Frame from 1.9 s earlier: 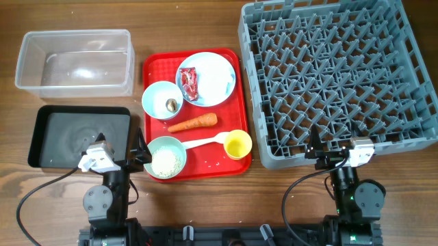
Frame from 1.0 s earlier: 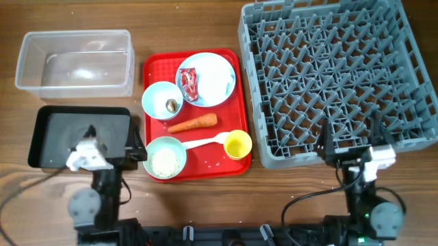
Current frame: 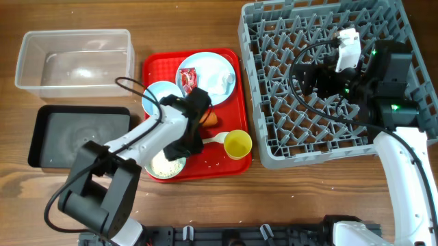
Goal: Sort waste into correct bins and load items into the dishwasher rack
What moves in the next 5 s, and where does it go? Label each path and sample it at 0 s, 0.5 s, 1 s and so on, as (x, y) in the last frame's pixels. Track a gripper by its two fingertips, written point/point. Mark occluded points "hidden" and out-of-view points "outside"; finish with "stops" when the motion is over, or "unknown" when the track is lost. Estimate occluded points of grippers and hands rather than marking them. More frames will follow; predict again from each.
green bowl: (165, 157) (148, 134) (104, 129) (96, 113) (126, 112) (154, 131) (162, 157) stops
light blue bowl: (162, 100) (162, 100) (162, 100) (162, 100) (162, 100) (162, 100) (162, 100) (162, 100) (164, 97) (109, 125) (93, 126)
white rice: (165, 163) (147, 139) (102, 142) (95, 142) stops
robot's left gripper: (177, 157)/(191, 153) (183, 134)/(183, 134) (104, 112)/(104, 112) (104, 109)/(104, 109) (82, 111)/(82, 111) (192, 141)/(192, 141) (174, 128)/(204, 131) (177, 100)/(187, 101) (184, 96)/(184, 96) (120, 126)/(120, 126) (82, 107)/(82, 107)
robot's right gripper: (294, 68)/(323, 59) (294, 68)/(323, 60) (294, 70)/(323, 63) (294, 72)/(323, 65) (294, 72)/(323, 65) (295, 71)/(325, 65) (296, 72)/(326, 65) (295, 73)/(324, 68) stops

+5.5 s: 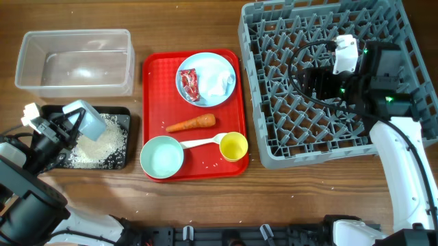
light blue bowl: (86, 120) (120, 84) (161, 101) (161, 101) (161, 101) (161, 101) (161, 101) (161, 101) (161, 102) (161, 104) (161, 106)
carrot: (192, 123) (192, 123) (192, 123) (192, 122) (189, 115) (177, 113) (125, 130) (96, 139) stops
red wrapper: (189, 83) (189, 83) (189, 83) hidden hidden hidden hidden (188, 84) (172, 83) (129, 80) (87, 78)
white plastic spoon: (203, 142) (203, 142) (203, 142) (205, 143) (213, 145) (220, 148) stops
brown food scrap: hidden (86, 139) (84, 139) (84, 139) hidden hidden hidden (68, 142) (68, 142) hidden hidden
robot's left gripper: (86, 110)/(86, 110) (106, 86)/(106, 86) (174, 98)/(182, 99) (194, 107)/(215, 122) (197, 122)/(202, 125) (164, 95)/(171, 96) (95, 143)/(104, 135) (154, 47)/(181, 46) (189, 79)/(204, 81) (186, 49)/(186, 49) (77, 59)/(107, 45)

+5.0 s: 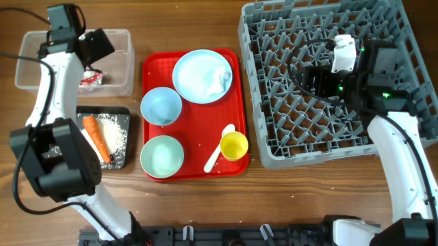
light blue bowl: (161, 106) (161, 106) (161, 106) (161, 106) (161, 107) (164, 111) hidden (306, 10) (289, 34) (281, 40) (279, 40)
crumpled white napkin: (218, 81) (200, 66) (181, 51) (144, 65) (114, 77) stops
robot's left gripper: (77, 59)/(107, 45) (216, 69)/(230, 76) (178, 35)/(178, 35) (73, 65)/(103, 55) (72, 58)/(105, 45) (74, 61)/(107, 48) stops
robot's right gripper: (296, 73)/(327, 69) (296, 75)/(327, 72) (296, 76)/(328, 72) (297, 75)/(328, 71) (175, 93)/(196, 84) (179, 111)/(181, 111) (256, 15)/(256, 15) (318, 8)/(318, 8) (287, 26)/(308, 13) (219, 68)/(245, 49) (166, 152)/(182, 140)

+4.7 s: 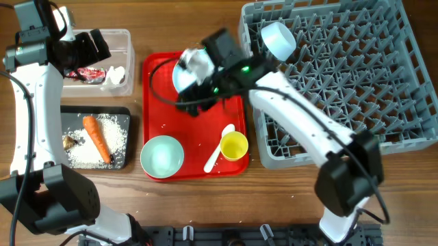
green bowl: (162, 157) (162, 157) (181, 87) hidden hidden hidden (313, 36) stops
light blue bowl: (279, 40) (279, 40) (279, 40) (279, 40) (278, 41) (277, 43) (274, 48) stops
light blue plate: (203, 76) (203, 76) (203, 76) (203, 76) (203, 76) (203, 76) (203, 76) (202, 83) (201, 91) (247, 64) (335, 13)
robot's right gripper: (178, 106)/(197, 91) (169, 157)/(180, 149) (202, 79)/(202, 79) outside (351, 9)/(351, 9) (298, 42)/(320, 28) (259, 35)/(286, 21) (216, 82)/(233, 74) (224, 85)/(232, 83) (225, 65)/(226, 65) outside

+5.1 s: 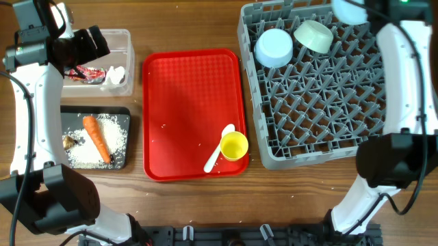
light blue plate: (353, 3) (357, 20) (355, 29) stops
yellow cup: (233, 146) (233, 146) (233, 146) (233, 146) (233, 146) (230, 138) (218, 101) (207, 64) (208, 54) (253, 59) (296, 92)
robot's left gripper: (72, 56)/(106, 43) (72, 56)/(106, 43) (72, 56)/(106, 43) (74, 49)/(107, 37) (214, 109)/(240, 117) (221, 140)/(221, 140) (186, 68)/(186, 68) (194, 57)/(194, 57) (197, 58)/(198, 57) (195, 58)/(198, 57) (180, 66)/(188, 64)
robot's right gripper: outside outside outside (254, 60)/(284, 47) (314, 40)/(351, 36) (314, 38)/(351, 34) (262, 32)/(283, 25) (207, 61)/(211, 50) (198, 66)/(200, 55) (247, 54)/(255, 53) (307, 94)/(332, 94)

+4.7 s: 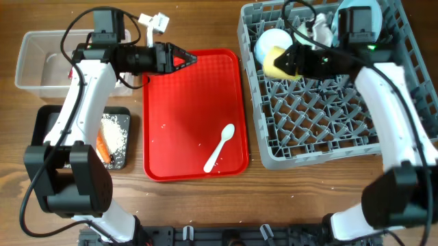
yellow cup: (281, 64) (306, 111) (303, 120) stops
white plastic spoon: (220, 148) (220, 148) (220, 148) (220, 148) (223, 146) (230, 134) (253, 112) (277, 91) (281, 87) stops
robot's left gripper: (190, 60)/(196, 59) (179, 67)/(188, 65) (178, 68)/(190, 65) (153, 75)/(172, 71) (167, 82)/(192, 79) (151, 74)/(181, 69) (135, 73)/(166, 66) stops
robot's right gripper: (278, 64)/(296, 67) (298, 108)/(323, 107) (287, 106)/(321, 105) (206, 150)/(233, 131) (220, 145)/(228, 142) (231, 132)/(231, 132) (285, 70)/(285, 70) (265, 86)/(292, 80) (321, 69)/(370, 63) (313, 124)/(351, 121) (311, 126)/(348, 124)

